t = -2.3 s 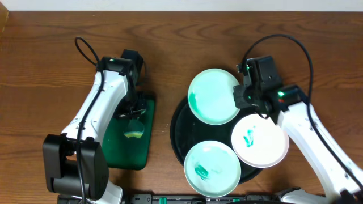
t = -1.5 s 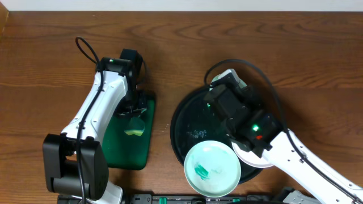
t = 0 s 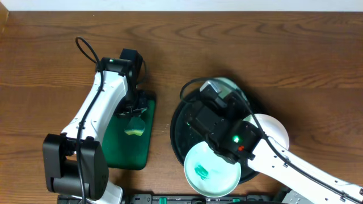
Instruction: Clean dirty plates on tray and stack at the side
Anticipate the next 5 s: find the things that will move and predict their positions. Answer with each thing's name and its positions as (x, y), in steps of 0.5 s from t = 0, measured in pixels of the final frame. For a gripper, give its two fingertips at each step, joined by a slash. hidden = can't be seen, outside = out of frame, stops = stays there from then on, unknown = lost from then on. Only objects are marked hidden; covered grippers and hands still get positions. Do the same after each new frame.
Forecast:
mint green plate: (228, 100) (243, 96) (297, 88) (329, 95) (323, 99) stops
robot's right gripper: (238, 92)/(238, 92) (260, 91)/(260, 91) (335, 100)/(335, 100) (346, 116)/(346, 116) (331, 115)/(336, 124) (309, 93)/(322, 105) (263, 119)/(289, 134) (264, 134)/(285, 146) (265, 136)/(288, 150) (270, 130)/(290, 141) (274, 139)/(287, 148)

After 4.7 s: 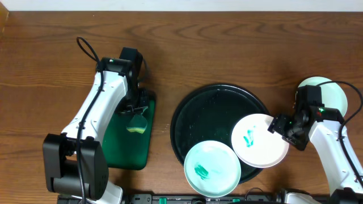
white plate: (260, 141) (256, 130) (246, 120) (218, 115) (216, 117) (215, 118) (212, 119) stops
green and yellow sponge: (137, 121) (137, 121) (137, 121) (141, 118) (187, 111) (219, 117) (209, 119) (199, 118) (211, 119) (219, 119) (203, 113)
robot's left gripper: (136, 112)/(137, 112) (136, 112)/(137, 112) (136, 112)/(137, 112) (141, 110)/(142, 110) (187, 104)/(188, 104) (225, 112)/(226, 112) (211, 117)/(212, 116) (188, 117)/(189, 117) (220, 115)/(221, 115) (227, 119)/(228, 119) (195, 108)/(196, 108)
robot's right gripper: (271, 129)/(290, 141) (281, 142)/(281, 142) (268, 128)/(268, 128) (241, 121)/(241, 121) (238, 121)/(238, 121) (237, 122)/(237, 122) (236, 124)/(236, 124) stops

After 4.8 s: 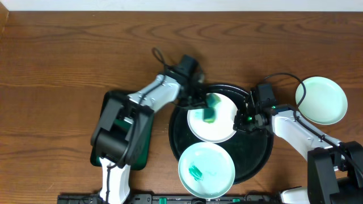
white plate: (213, 118) (208, 122) (209, 125) (210, 126) (211, 125) stops
mint plate with green smear: (206, 171) (220, 176) (223, 177) (223, 178) (221, 177) (218, 176) (216, 175) (216, 175) (217, 175) stops
green and yellow sponge: (210, 109) (193, 119) (206, 126) (219, 130) (214, 126) (202, 119) (199, 115) (206, 115) (210, 118) (201, 120) (189, 113)
robot's left gripper: (204, 106)/(205, 105) (186, 117)/(187, 117) (197, 120)/(198, 121) (227, 128)/(228, 128) (195, 117)/(196, 117) (194, 112)/(195, 113) (195, 105)/(196, 106) (216, 107)/(216, 107) (204, 113)/(205, 113) (206, 115)/(207, 115) (181, 104)/(182, 104)

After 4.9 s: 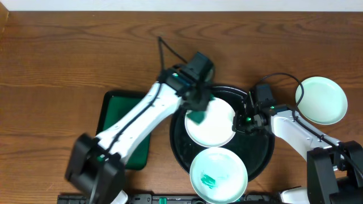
white plate: (210, 122) (210, 122) (210, 122) (210, 122) (210, 122) (198, 117) (202, 108) (229, 107) (242, 110) (251, 106) (258, 104)
mint plate with green smear: (218, 176) (222, 176) (223, 176) (223, 176) (223, 176) (225, 175) stops
green and yellow sponge: (199, 112) (151, 118) (140, 124) stops
robot's left gripper: (198, 102)/(199, 103) (137, 111)/(139, 111) (134, 109)/(146, 108) (137, 107)/(144, 106) (130, 119)/(143, 117) (130, 119)/(143, 117) (130, 119)/(143, 117) (132, 116)/(143, 115) stops
robot's right gripper: (234, 127)/(234, 127) (238, 109)/(238, 109) (235, 107)/(253, 111) (225, 112)/(243, 118) (219, 110)/(238, 116) (219, 119)/(219, 119) (224, 114)/(224, 114) (258, 110)/(258, 110) (264, 106)/(264, 106) (272, 94)/(272, 94) (268, 91)/(268, 91)

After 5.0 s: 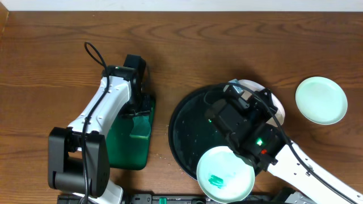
white plate: (258, 104) (258, 103) (257, 102) (257, 101) (252, 102) (246, 103) (240, 105) (240, 105) (239, 100) (259, 100) (290, 103)
green and yellow sponge: (141, 125) (141, 125) (141, 125) (141, 125) (140, 125) (136, 114) (132, 110) (129, 101) stops
robot's left gripper: (133, 115)/(144, 114) (133, 115)/(144, 114) (134, 116)/(145, 114) (140, 120)/(143, 119) (142, 119)/(143, 119) (135, 105)/(136, 105) (129, 99)/(131, 99) (123, 86)/(124, 85) (122, 87)/(124, 87) (123, 90)/(124, 89) (126, 91)/(128, 90)
robot's right gripper: (267, 91)/(267, 91) (265, 90)/(265, 90) (264, 89)/(264, 89) (264, 89)/(264, 89) (262, 90)/(262, 90) (259, 91)/(259, 91) (253, 93)/(253, 93) (253, 93)/(253, 93) (255, 99)/(255, 99) (297, 99)/(297, 99) (339, 124)/(339, 124)

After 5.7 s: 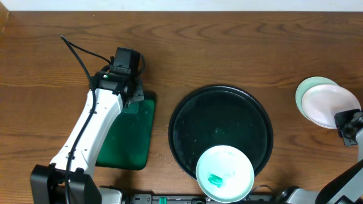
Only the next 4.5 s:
white plate: (331, 107) (328, 104) (325, 102) (322, 100) stops
mint plate with green smear: (225, 174) (225, 174) (225, 174) (225, 174) (225, 174) (222, 174) (215, 173) (209, 168) (201, 158) (203, 140)
robot's right gripper: (344, 127)/(344, 128) (330, 104)/(335, 120) (271, 105)/(287, 117) (236, 131)/(261, 138) (229, 148)/(248, 152) (231, 157)/(241, 159) (229, 159)/(240, 163) (224, 158)/(233, 163) (221, 167)/(221, 167) (221, 150)/(221, 150)

